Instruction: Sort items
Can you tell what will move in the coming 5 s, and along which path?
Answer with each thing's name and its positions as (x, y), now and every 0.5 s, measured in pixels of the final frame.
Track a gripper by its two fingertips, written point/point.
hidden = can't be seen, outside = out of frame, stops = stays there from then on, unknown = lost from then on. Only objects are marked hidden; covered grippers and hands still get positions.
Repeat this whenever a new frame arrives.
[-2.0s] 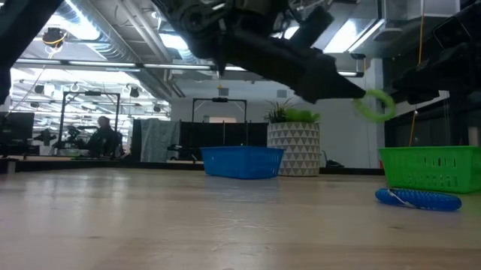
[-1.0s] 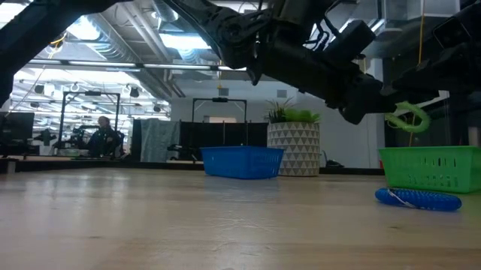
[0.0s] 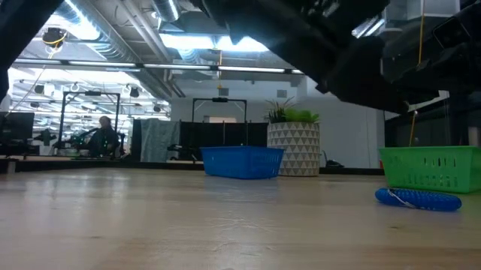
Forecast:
blue ring toy: (418, 200) (418, 200) (418, 200) (417, 198) (409, 193) (406, 192) (383, 163) (360, 70) (340, 13) (323, 41) (301, 76)
robot's left gripper: (398, 105)/(407, 109) (399, 109)/(407, 117) (387, 139)/(398, 141) (406, 165)/(420, 168) (394, 202)/(408, 210) (398, 210)/(400, 212) (390, 152)/(391, 153) (362, 45)/(363, 45) outside (330, 31)/(330, 30) (304, 73)/(304, 73)

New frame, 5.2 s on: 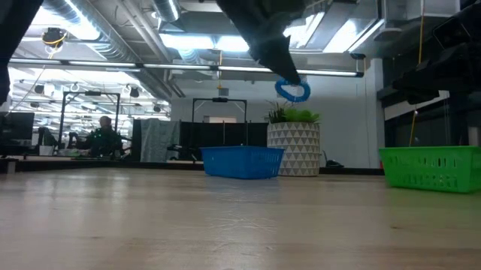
blue ring toy: (292, 90) (281, 100) (253, 132) hidden hidden hidden hidden hidden hidden hidden hidden
robot's left gripper: (299, 81)/(299, 81) (286, 93)/(287, 93) (259, 124)/(259, 124) (243, 145)/(244, 146) (245, 140)/(249, 141) (243, 57)/(245, 53) (183, 55)/(180, 49) (155, 67)/(149, 59) (145, 62)/(139, 54) (135, 68)/(132, 63) (133, 79)/(130, 74)

